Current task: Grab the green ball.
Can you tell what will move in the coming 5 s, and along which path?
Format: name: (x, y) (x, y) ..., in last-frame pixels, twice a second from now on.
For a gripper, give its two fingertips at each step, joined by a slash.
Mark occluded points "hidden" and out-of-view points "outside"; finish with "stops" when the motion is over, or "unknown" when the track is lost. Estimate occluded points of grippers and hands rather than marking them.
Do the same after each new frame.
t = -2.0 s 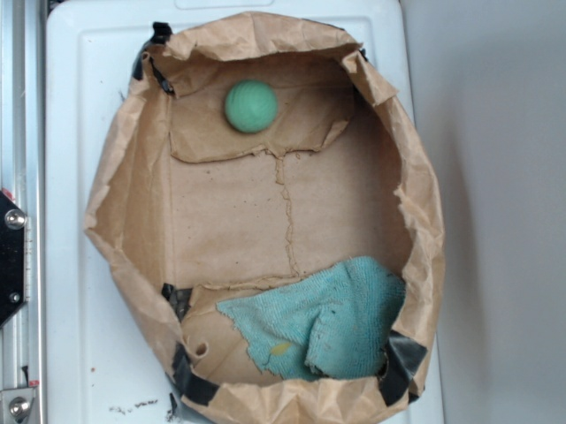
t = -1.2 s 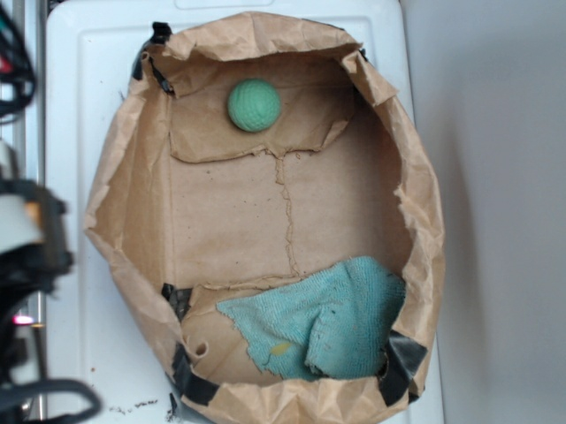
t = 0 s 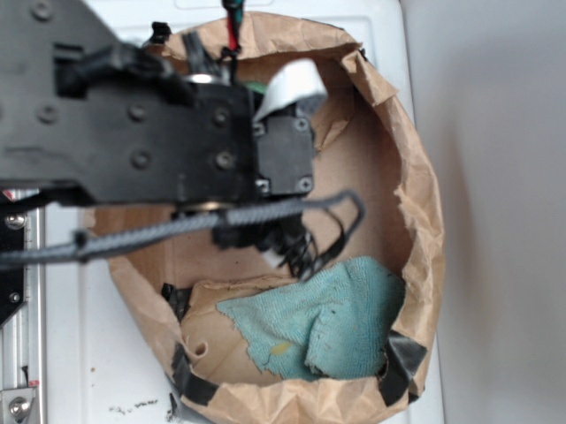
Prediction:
black robot gripper: (237, 159)/(270, 237) (275, 129)/(315, 191) (262, 134)/(304, 186) (219, 143)/(260, 189) (198, 142)/(238, 183) (184, 140)/(223, 178) (195, 134)/(242, 178) (206, 124)/(254, 166) (213, 116)/(261, 158) (220, 108)/(268, 150) (245, 109)/(294, 152)

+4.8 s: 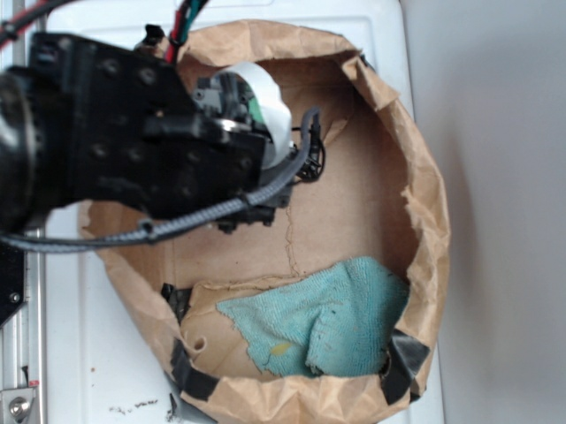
black robot gripper: (233, 102)/(283, 145) (261, 119)/(310, 164) (283, 131)/(329, 178) (283, 134)/(332, 180) (279, 110)/(329, 154) (275, 109)/(324, 153) (271, 108)/(319, 152) (260, 103)/(306, 145) (246, 95)/(288, 134) (235, 89)/(274, 127) (231, 95)/(270, 132)

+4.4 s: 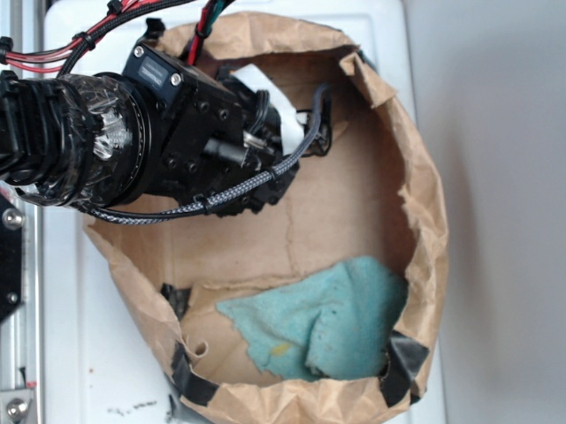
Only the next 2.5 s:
black robot gripper: (235, 88)/(274, 125) (232, 94)/(271, 131) (229, 99)/(268, 136) (225, 105)/(264, 142) (210, 131)/(243, 173) (191, 162)/(217, 211)

